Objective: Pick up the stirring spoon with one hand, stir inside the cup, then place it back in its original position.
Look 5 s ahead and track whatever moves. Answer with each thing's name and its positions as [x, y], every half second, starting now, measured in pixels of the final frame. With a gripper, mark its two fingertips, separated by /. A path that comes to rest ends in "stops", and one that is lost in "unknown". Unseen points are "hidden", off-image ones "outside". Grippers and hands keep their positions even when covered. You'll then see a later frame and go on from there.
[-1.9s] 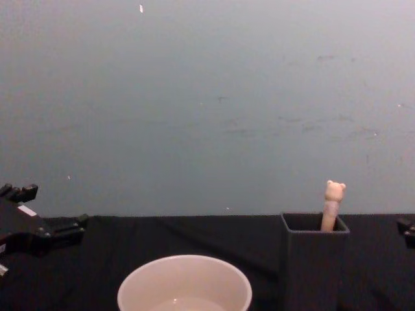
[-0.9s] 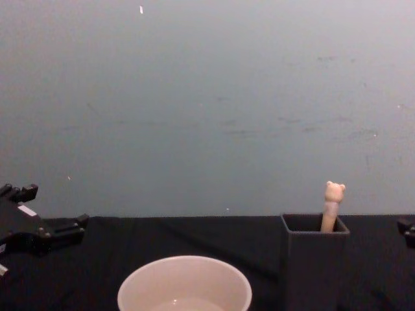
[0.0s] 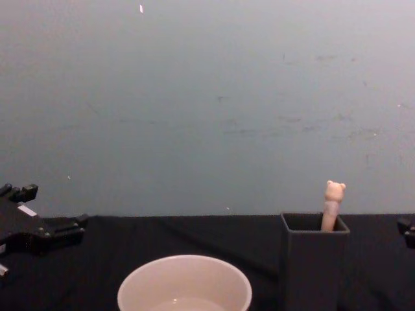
spoon with bear handle: [323, 249] [323, 249] [323, 249] [323, 249] [323, 249] [323, 249] [323, 249] [321, 249] [319, 230] [322, 158] [289, 124]
robot's right gripper: [405, 225]/outside [404, 223]/outside [379, 207]/outside [337, 208]/[373, 196] [311, 201]/[347, 190] [310, 201]/[346, 190] [316, 198]/[338, 191] [325, 196]/[334, 194] [321, 180]/[329, 177] [335, 93]/[344, 89] [308, 51]/[318, 48]

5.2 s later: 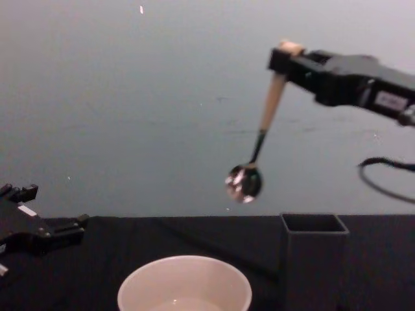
spoon with bear handle: [265, 125] [210, 198] [202, 236] [195, 253] [196, 260] [198, 267] [196, 270] [183, 259] [200, 256] [215, 268] [191, 274]
robot's right gripper: [271, 61]/[281, 58] [212, 136]/[222, 130] [200, 178]/[210, 172] [192, 201]/[201, 195] [197, 206]/[207, 198] [221, 194]/[231, 187] [190, 212]/[200, 204] [181, 197]/[192, 190] [199, 197]/[209, 190] [219, 210]/[228, 202] [183, 219]/[194, 210]

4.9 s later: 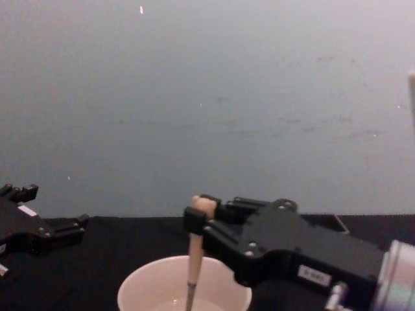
spoon with bear handle: [193, 277] [184, 259] [200, 252] [193, 264] [185, 276] [189, 250] [200, 251] [203, 257] [181, 268] [181, 252] [193, 249]
robot's right gripper: [191, 216]/[202, 207] [179, 203]/[190, 195] [197, 199]/[207, 192] [219, 203]/[229, 195] [181, 217]/[192, 208] [184, 196]/[195, 189] [197, 197]/[207, 191] [220, 203]/[231, 195] [181, 213]/[192, 204] [176, 198]/[187, 191] [189, 195]/[200, 188]

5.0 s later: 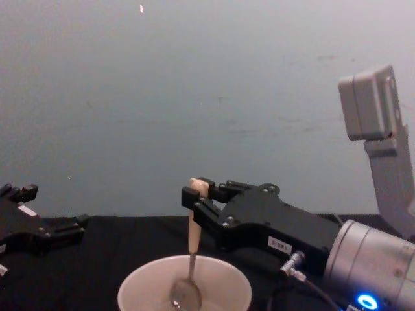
spoon with bear handle: [193, 249] [193, 248] [207, 194] [248, 135] [304, 130] [326, 148] [327, 182] [327, 215] [320, 238] [319, 244] [320, 246]
robot's right gripper: [189, 195]/[200, 188] [188, 194]/[199, 187] [202, 143]/[213, 137] [262, 43]/[273, 40] [328, 43]/[339, 40] [336, 86]/[346, 81] [331, 119]/[341, 116] [332, 157]/[343, 156] [325, 179]/[336, 178] [324, 189]/[335, 187] [324, 191]/[335, 189]

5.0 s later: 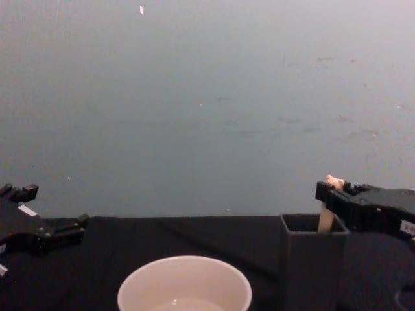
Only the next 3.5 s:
robot's right gripper: [324, 191]/[335, 189] [319, 190]/[337, 187] [307, 192]/[347, 184] [311, 150]/[361, 143] [366, 157]/outside [354, 225]/[405, 211] stops

